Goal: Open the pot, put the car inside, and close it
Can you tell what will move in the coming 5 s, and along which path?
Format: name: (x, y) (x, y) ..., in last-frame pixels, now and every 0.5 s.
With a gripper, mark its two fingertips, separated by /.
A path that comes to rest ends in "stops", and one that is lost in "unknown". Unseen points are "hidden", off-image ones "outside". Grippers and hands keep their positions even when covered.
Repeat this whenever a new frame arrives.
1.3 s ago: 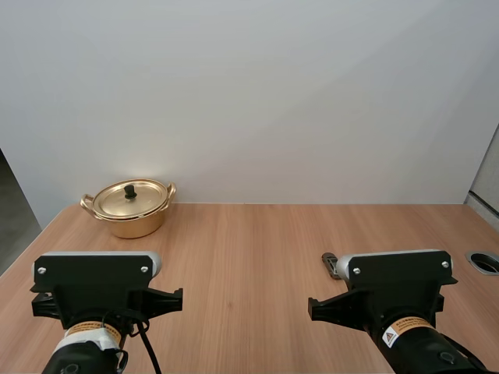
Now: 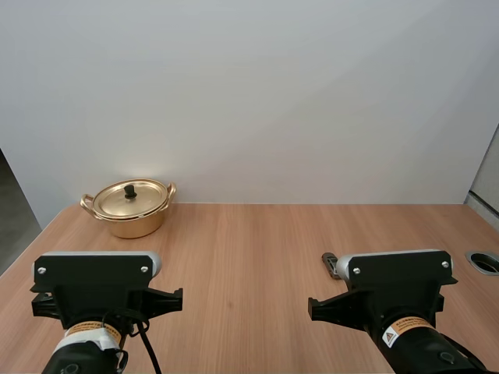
robot's left gripper: (127, 266)/(127, 266) (127, 266)/(127, 266) (127, 266)/(127, 266) (127, 266)/(127, 266) (125, 254)/(125, 254) (46, 149)/(46, 149) (49, 102)/(49, 102) (62, 66)/(62, 66) (63, 137)/(106, 150) (92, 145)/(130, 153) (102, 169)/(135, 171)
robot's right gripper: (351, 273)/(351, 273) (351, 273)/(351, 273) (351, 273)/(351, 273) (351, 273)/(351, 273) (358, 258)/(358, 258) (406, 188)/(406, 188) (422, 206)/(422, 206) (425, 238)/(425, 238) (405, 255)/(405, 255) (409, 256)/(409, 256) (411, 257)/(411, 257)

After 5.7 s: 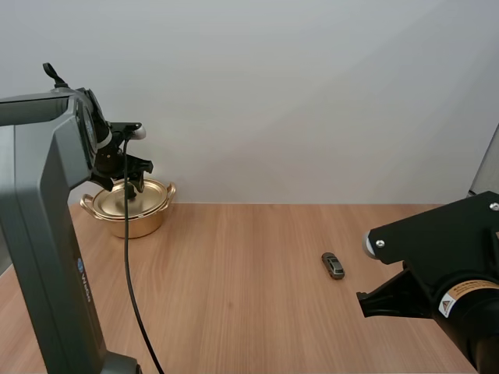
gold pot lid: (130, 199) (130, 199) (131, 199) (132, 199) (133, 199) (127, 168) (103, 97) (82, 23) hidden hidden hidden
robot's left gripper: (109, 186)/(139, 187) (116, 185)/(144, 186) (127, 184)/(138, 184) (121, 185)/(139, 186) (121, 191)/(140, 192) (122, 175)/(133, 176) (95, 72)/(109, 72) outside outside outside outside
robot's right gripper: (415, 257)/(415, 257) (415, 257)/(415, 257) (416, 258)/(416, 258) (416, 258)/(416, 258) (417, 258)/(417, 258) (417, 262)/(417, 262) (402, 229)/(402, 229) (376, 214)/(376, 214) (335, 213)/(355, 205) (322, 237)/(350, 228) (319, 249)/(347, 240)

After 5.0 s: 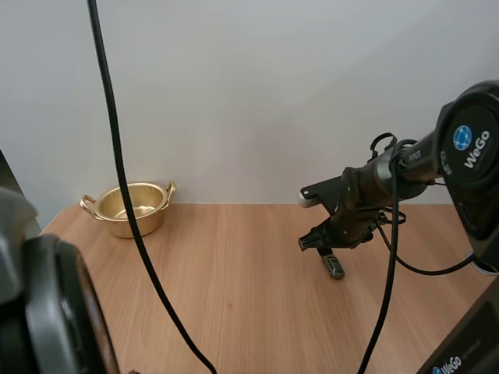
gold pot lid: hidden hidden hidden hidden hidden hidden hidden hidden hidden (61, 0) (85, 93)
dark gray toy car: (333, 266) (333, 266) (333, 252) (334, 237) (263, 175) (178, 167) (147, 185) (138, 200) (143, 206) (147, 207) (147, 207)
robot's left gripper: outside outside outside outside outside outside outside outside outside outside (76, 90)/(93, 92)
robot's right gripper: (319, 249)/(347, 240) (320, 264)/(346, 253) (323, 269)/(338, 262) (322, 251)/(335, 243) (264, 161)/(277, 154) (158, 157)/(172, 148) (133, 178)/(144, 168) (123, 194)/(133, 184) (122, 199)/(137, 185) (164, 155)/(165, 155) (265, 85)/(265, 85)

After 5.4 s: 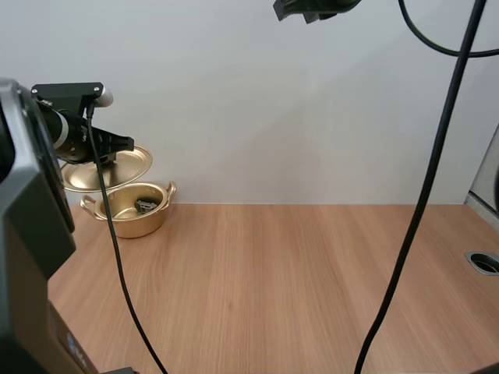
gold pot lid: (105, 168) (119, 176) (128, 187) (129, 190) (129, 196) (129, 199) stops
robot's left gripper: (97, 155)/(111, 155) (105, 157)/(118, 158) (122, 185)/(134, 185) (122, 177)/(133, 178) (124, 186)/(135, 187) (116, 191)/(143, 193) (114, 125)/(146, 125) (124, 107)/(164, 107) (103, 113)/(153, 116) (117, 138)/(177, 145) (125, 233)/(175, 235)
robot's right gripper: (313, 5)/(313, 5) outside outside outside outside outside outside outside (315, 9)/(315, 9) (356, 69)/(356, 69) (369, 171)/(369, 171)

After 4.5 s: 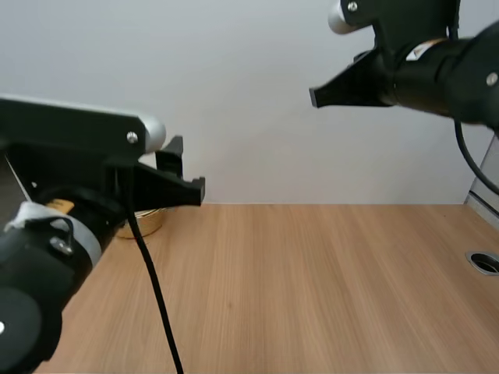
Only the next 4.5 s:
robot's left gripper: (117, 138)/(177, 145) (125, 233)/(175, 235) (122, 257)/(171, 257) (118, 263)/(167, 260) (118, 262)/(167, 260) (119, 262)/(168, 259) (119, 262)/(168, 259) (124, 264)/(164, 262) (144, 263)/(144, 263) (144, 263)/(144, 263)
robot's right gripper: (356, 69)/(356, 69) (369, 171)/(369, 171) (359, 256)/(359, 256) (359, 263)/(359, 263) (355, 263)/(355, 263) (368, 263)/(368, 263) stops

